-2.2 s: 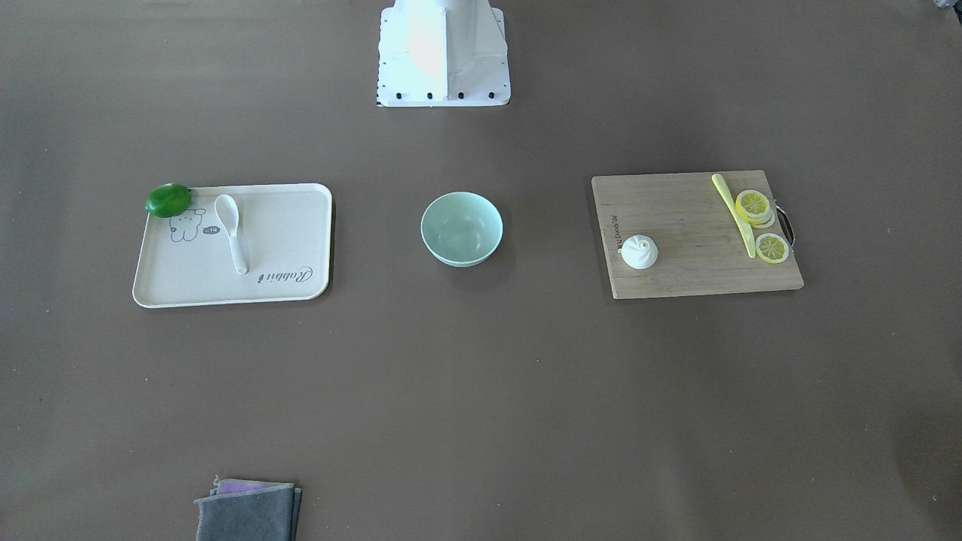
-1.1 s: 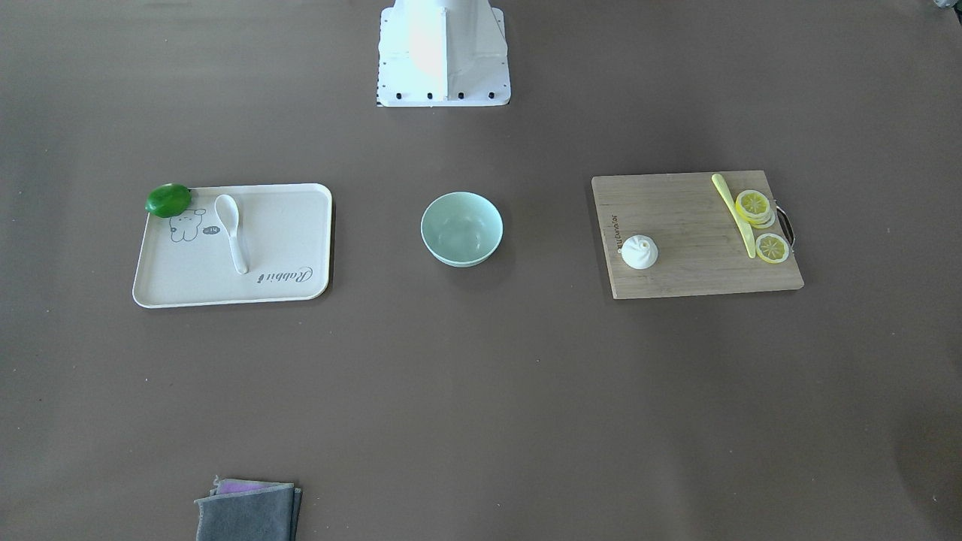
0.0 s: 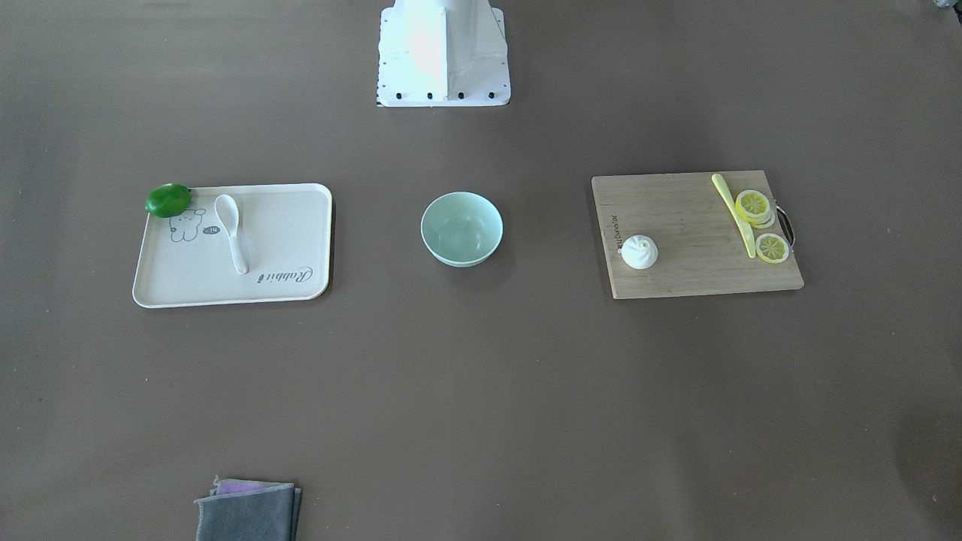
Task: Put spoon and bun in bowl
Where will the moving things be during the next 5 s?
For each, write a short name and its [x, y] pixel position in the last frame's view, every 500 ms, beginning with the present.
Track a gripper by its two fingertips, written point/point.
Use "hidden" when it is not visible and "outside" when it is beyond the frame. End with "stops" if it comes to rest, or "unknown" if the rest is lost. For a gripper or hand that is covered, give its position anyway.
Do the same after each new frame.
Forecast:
white ceramic spoon: [230, 230] [230, 230] [230, 230] [230, 230] [230, 230] [230, 230] [232, 232] [235, 234] [237, 236] [264, 236] [294, 237]
robot's left gripper: outside outside/[929, 227] [873, 277]/[809, 255] [796, 267]/[738, 245] [757, 262]/[702, 240] [747, 262]/[692, 240] [746, 263]/[692, 240] [747, 263]/[693, 241] [742, 263]/[689, 240] [715, 259]/[664, 238] [684, 250]/[636, 230]
robot's right gripper: outside outside [4, 217]/outside [126, 226]/[66, 246] [212, 224]/[158, 244] [251, 232]/[203, 251] [252, 236]/[214, 251] [245, 243]/[231, 249] [248, 247]/[238, 251] [259, 254]/[250, 257] [295, 255]/[286, 258]

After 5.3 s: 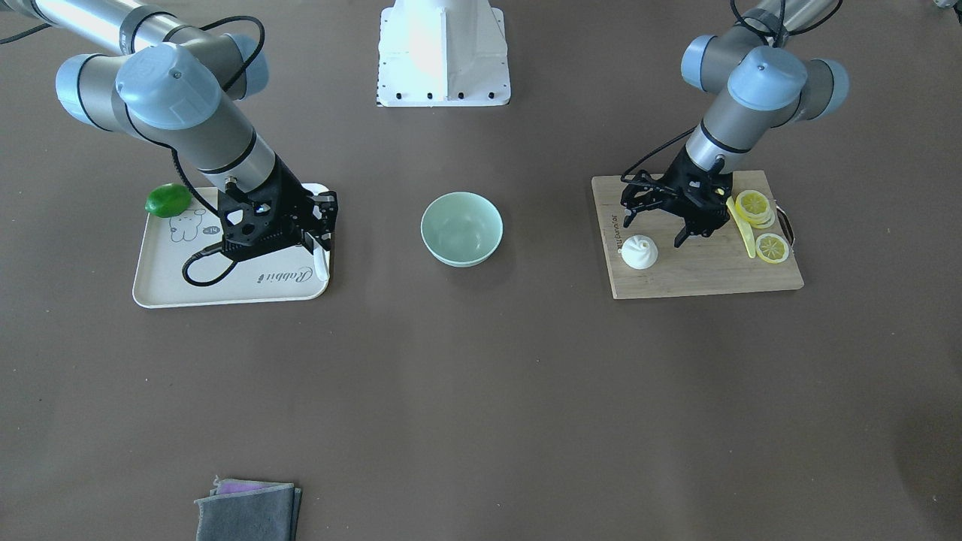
white ceramic spoon: [314, 237] [354, 223] [394, 209] [428, 209] [451, 212] [452, 223] [452, 233] [455, 241] [461, 247] stops
white steamed bun: [639, 251] [637, 254] [636, 257] [650, 258] [658, 260] [658, 263] [657, 266] [647, 267] [629, 266] [566, 250] [497, 231]
robot's left gripper: [673, 247]/[625, 228] [663, 248]/[622, 232] [649, 256]/[629, 249] [658, 252]/[654, 251] [662, 253]/[658, 252] [662, 256]/[659, 254] [661, 262]/[658, 261] [661, 263]/[658, 262] [640, 263]/[637, 262] [514, 229]/[512, 227] [472, 207]/[469, 205]
robot's right gripper: [326, 249]/[316, 252] [374, 233]/[364, 235] [405, 220]/[395, 223] [447, 218]/[437, 221] [467, 213]/[457, 215] [476, 213]/[466, 215] [462, 243]/[452, 245] [468, 250]/[456, 252] [481, 247]/[434, 253] [399, 241]/[343, 251] [310, 243]/[254, 259]

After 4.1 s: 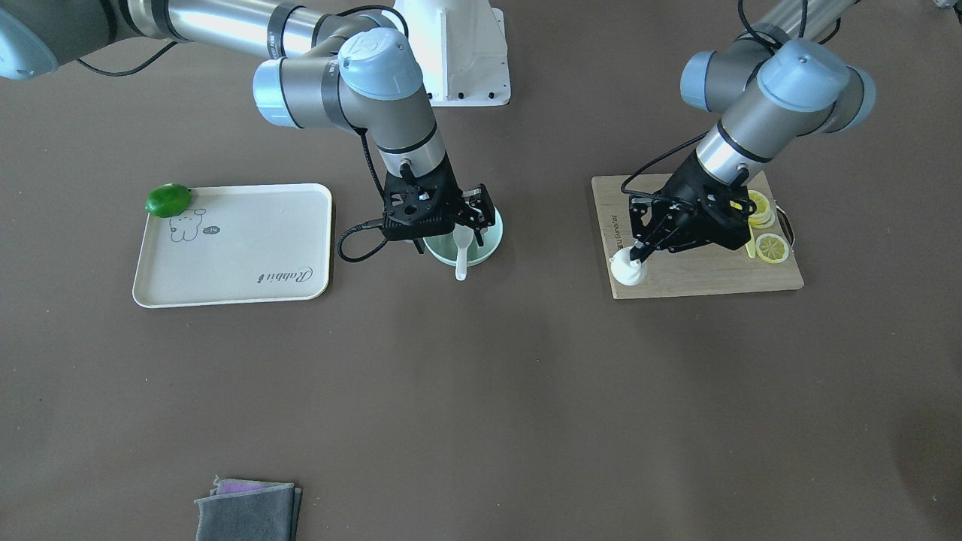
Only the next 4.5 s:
white steamed bun: [627, 266] [557, 247] [487, 228] [466, 219] stops
robot's left gripper: [628, 261]/[625, 260] [503, 224]/[500, 222] [471, 207]/[468, 206] [490, 221]/[449, 206] [609, 258]/[552, 239] [909, 273]/[833, 254] outside outside stops
robot's right gripper: [477, 246]/[427, 253] [385, 242]/[329, 252] [303, 242]/[247, 258] [269, 249]/[211, 263] [169, 250]/[109, 264] [8, 231]/outside outside outside outside outside

